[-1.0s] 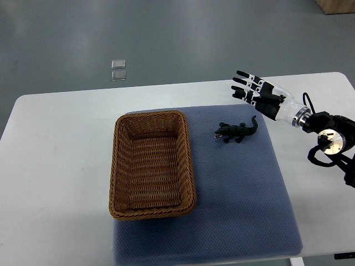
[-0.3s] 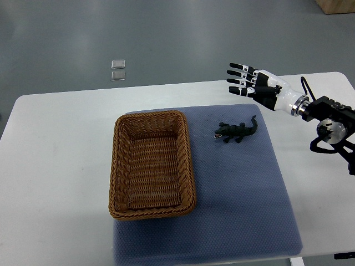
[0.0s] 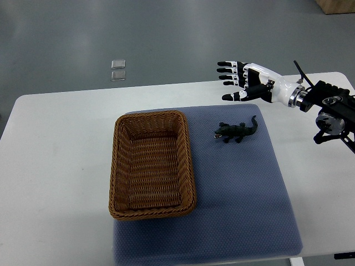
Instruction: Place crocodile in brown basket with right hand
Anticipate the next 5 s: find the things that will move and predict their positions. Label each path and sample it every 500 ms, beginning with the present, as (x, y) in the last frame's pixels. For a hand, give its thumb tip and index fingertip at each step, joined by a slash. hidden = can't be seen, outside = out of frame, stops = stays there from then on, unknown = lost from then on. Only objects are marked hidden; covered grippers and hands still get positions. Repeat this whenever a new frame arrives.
dark green toy crocodile: (237, 131) (237, 131) (237, 131) (237, 131) (237, 130) (236, 128) (235, 127) (231, 121) (225, 113) (215, 105) (198, 101)
white and black robot hand: (222, 98)/(217, 63) (225, 121)/(201, 86) (252, 132)/(217, 113) (247, 136)/(213, 119) (248, 137)/(215, 121) (246, 135)/(217, 121) (244, 134)/(219, 120) (240, 126)/(219, 116) (235, 118)/(217, 109) (225, 112)/(207, 101) (208, 108)/(190, 97)

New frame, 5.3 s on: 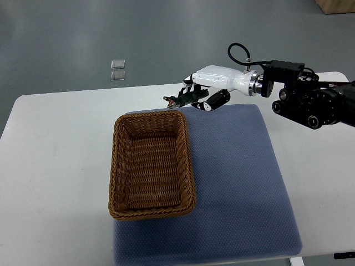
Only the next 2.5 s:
dark green toy crocodile: (188, 98) (156, 128) (156, 144) (163, 154) stops
white and black robot hand: (198, 106)/(180, 94) (170, 132)/(148, 124) (172, 132)/(141, 115) (182, 122)/(146, 90) (202, 99)/(189, 58) (236, 95)/(231, 64)

